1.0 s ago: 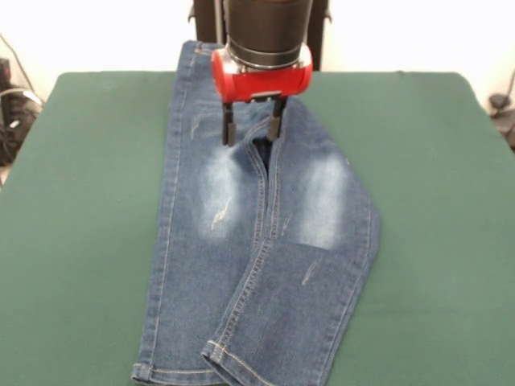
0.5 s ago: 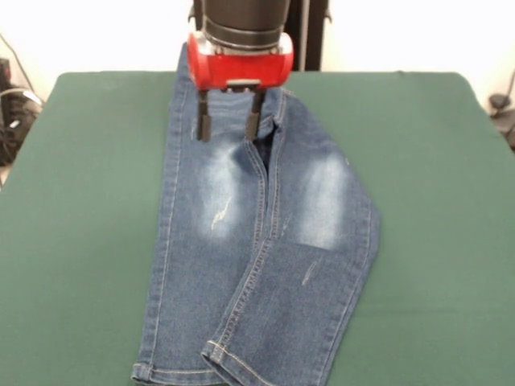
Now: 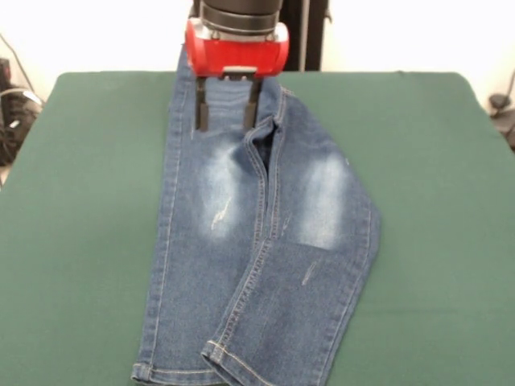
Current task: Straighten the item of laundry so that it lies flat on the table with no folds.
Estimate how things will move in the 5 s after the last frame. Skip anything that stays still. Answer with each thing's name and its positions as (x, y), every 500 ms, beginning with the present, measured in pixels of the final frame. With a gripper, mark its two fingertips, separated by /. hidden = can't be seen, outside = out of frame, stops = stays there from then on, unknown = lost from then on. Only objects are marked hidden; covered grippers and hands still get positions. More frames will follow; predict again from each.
gripper: (244, 132)/(210, 132) (279, 113)/(248, 116) (299, 95)/(272, 99) (305, 77)/(281, 82) (300, 61)/(279, 65) (293, 61)/(275, 64) (289, 67)/(272, 69) (277, 82)/(260, 83) (269, 98)/(252, 99) (256, 103)/(238, 104) (245, 106)/(245, 106)

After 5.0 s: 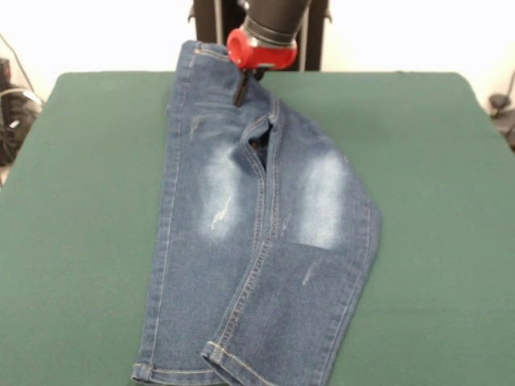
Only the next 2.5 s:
blue denim jeans: (251, 231) (252, 232) (253, 232) (255, 235) (266, 238) (278, 240)
gripper: (245, 105)/(245, 105) (246, 112)/(246, 112) (247, 121)/(247, 121) (252, 122)/(252, 122) (269, 125)/(269, 125) (332, 120)/(332, 120)

